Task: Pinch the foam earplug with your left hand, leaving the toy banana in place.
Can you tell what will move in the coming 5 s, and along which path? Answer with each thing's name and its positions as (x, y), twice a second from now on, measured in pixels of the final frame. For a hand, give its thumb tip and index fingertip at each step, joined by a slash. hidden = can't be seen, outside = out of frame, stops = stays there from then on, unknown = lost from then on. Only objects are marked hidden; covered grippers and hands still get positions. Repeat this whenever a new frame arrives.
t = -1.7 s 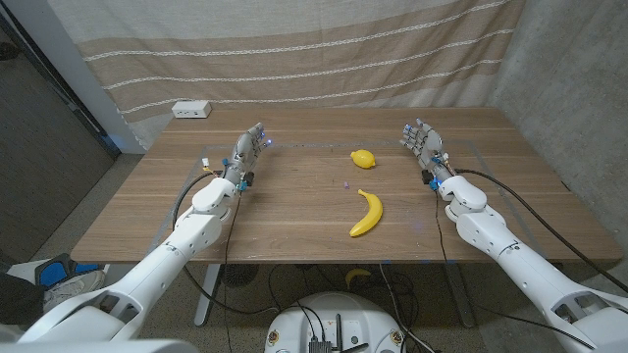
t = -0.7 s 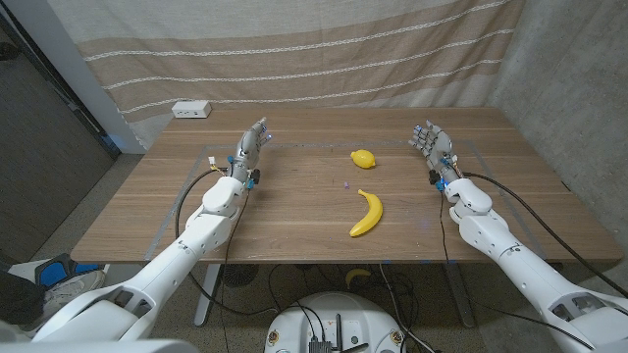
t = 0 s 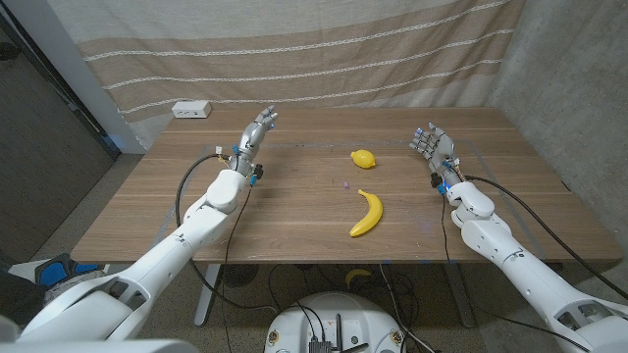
left robot hand: (277, 115)/(273, 107) (287, 115)/(282, 104) (297, 116)/(292, 101) (306, 119)/(302, 100) (313, 127)/(311, 104) (320, 136)/(321, 111) (323, 141)/(329, 116) (327, 145)/(338, 119) (329, 149)/(343, 126) (328, 150)/(343, 132) (327, 150)/(342, 136)
right robot hand: (430, 124)/(419, 129) (431, 123)/(420, 129) (432, 123)/(421, 128) (433, 123)/(422, 128) (435, 124)/(423, 129) (436, 125)/(424, 130) (437, 125)/(425, 131) (439, 127)/(427, 132) (442, 128)/(429, 133) stops

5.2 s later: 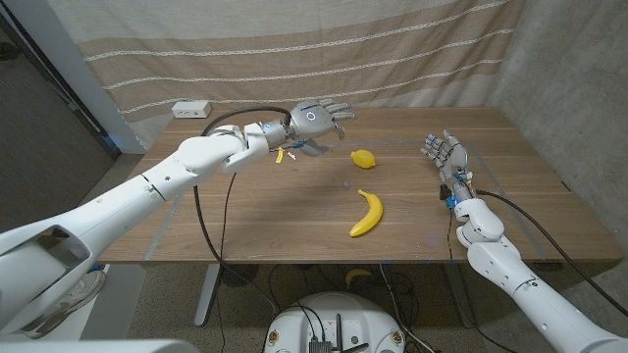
left robot hand: (327, 150)/(341, 137) (328, 154)/(342, 143) (329, 158)/(343, 149) (329, 163)/(343, 154) (329, 168)/(341, 159) (328, 172)/(341, 163) (327, 175)/(341, 166) (327, 178)/(341, 169) (327, 181)/(341, 172) stops

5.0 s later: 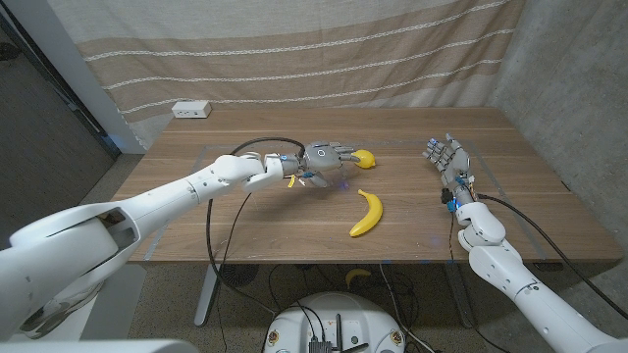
small purple foam earplug: (346, 184) (346, 184) (346, 184) (346, 184) (346, 184) (346, 184) (346, 184) (346, 182) (346, 180) (347, 174) (348, 168)
left robot hand: (328, 185)/(342, 176) (329, 186)/(343, 176) (332, 187)/(346, 178) (335, 187)/(349, 180) (336, 187)/(350, 182) (340, 185)/(350, 182) (342, 184)/(349, 182) (342, 183)/(348, 180) (342, 181)/(348, 178) (344, 176)/(348, 172) (345, 169)/(349, 165)

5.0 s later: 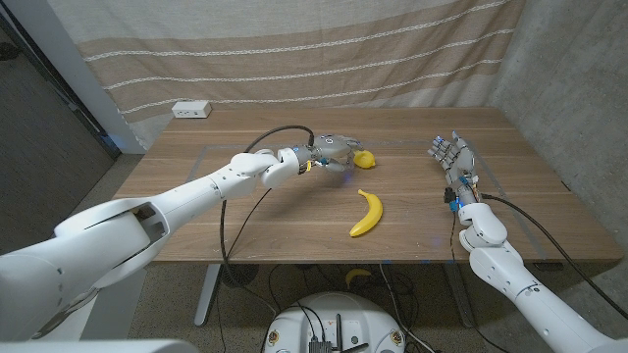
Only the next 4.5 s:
small purple foam earplug: (348, 168) (348, 161) (348, 155) (348, 151) (348, 147) (347, 145) (347, 143) (347, 142) (347, 139) (346, 136)
left robot hand: (345, 169)/(349, 165) (346, 162)/(350, 158) (346, 155)/(350, 152) (346, 151)/(348, 149) (346, 147)/(346, 146) (345, 145)/(345, 143) (345, 144)/(346, 141) (345, 143)/(347, 139) (344, 141)/(348, 137) (343, 138)/(348, 134)

